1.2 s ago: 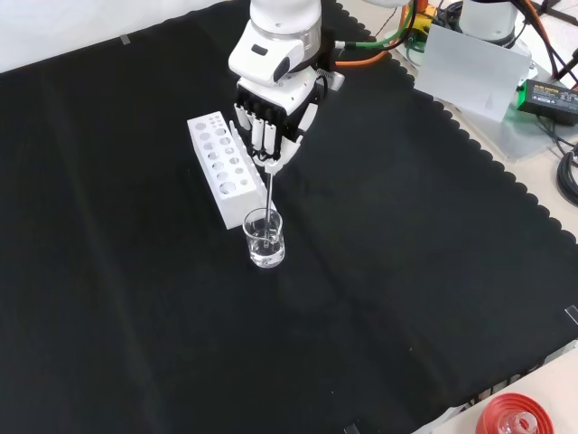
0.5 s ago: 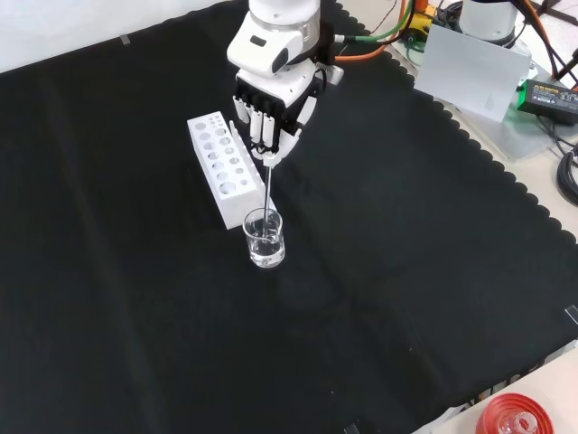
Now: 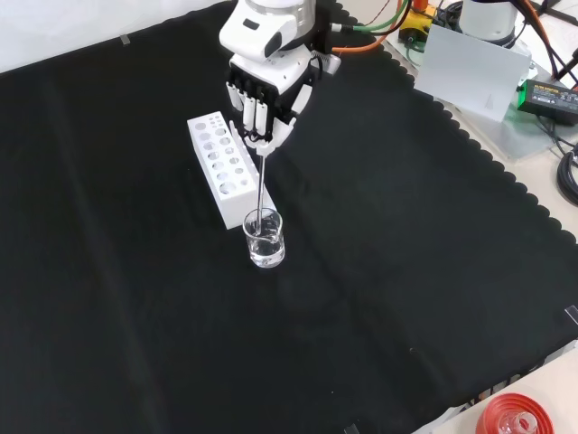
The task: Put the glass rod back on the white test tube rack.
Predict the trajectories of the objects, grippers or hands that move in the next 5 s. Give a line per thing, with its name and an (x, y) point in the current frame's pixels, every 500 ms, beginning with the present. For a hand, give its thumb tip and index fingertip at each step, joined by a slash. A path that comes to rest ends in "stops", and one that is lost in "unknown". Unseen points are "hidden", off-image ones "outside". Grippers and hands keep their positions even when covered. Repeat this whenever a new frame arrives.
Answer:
glass rod: (261, 187) (252, 168) (242, 149) (231, 131) (222, 116) (219, 109) (219, 110) (219, 112) (216, 112) (212, 115) (215, 125)
white five-fingered robot hand: (266, 150)/(260, 152) (258, 129)/(252, 131) (249, 108)/(242, 110) (237, 90)/(230, 92) (227, 75)/(220, 77) (224, 69)/(217, 71) (224, 71)/(217, 73) (224, 73)/(216, 75) (219, 73)/(212, 76) (216, 76)/(209, 78) (219, 85)/(212, 88)

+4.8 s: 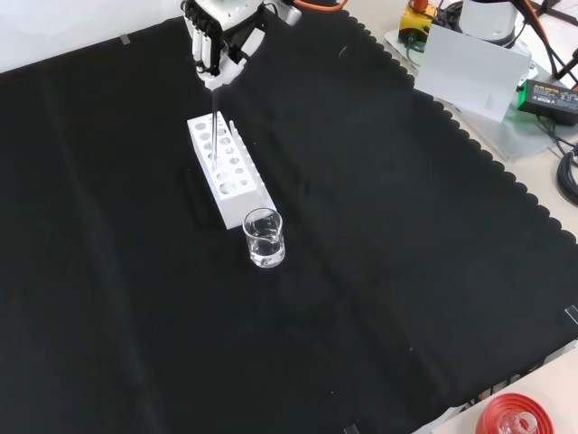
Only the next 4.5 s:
glass rod: (214, 124) (216, 127) (218, 131) (220, 140) (216, 151) (215, 153) (215, 153) (214, 154) (216, 152) (218, 149)
white five-fingered robot hand: (219, 83)/(211, 86) (220, 88)/(212, 90) (221, 92)/(213, 95) (222, 103)/(215, 106) (218, 122)/(210, 125) (217, 125)/(209, 128) (216, 127)/(208, 130) (216, 129)/(207, 132) (220, 124)/(202, 131) (226, 116)/(189, 127)

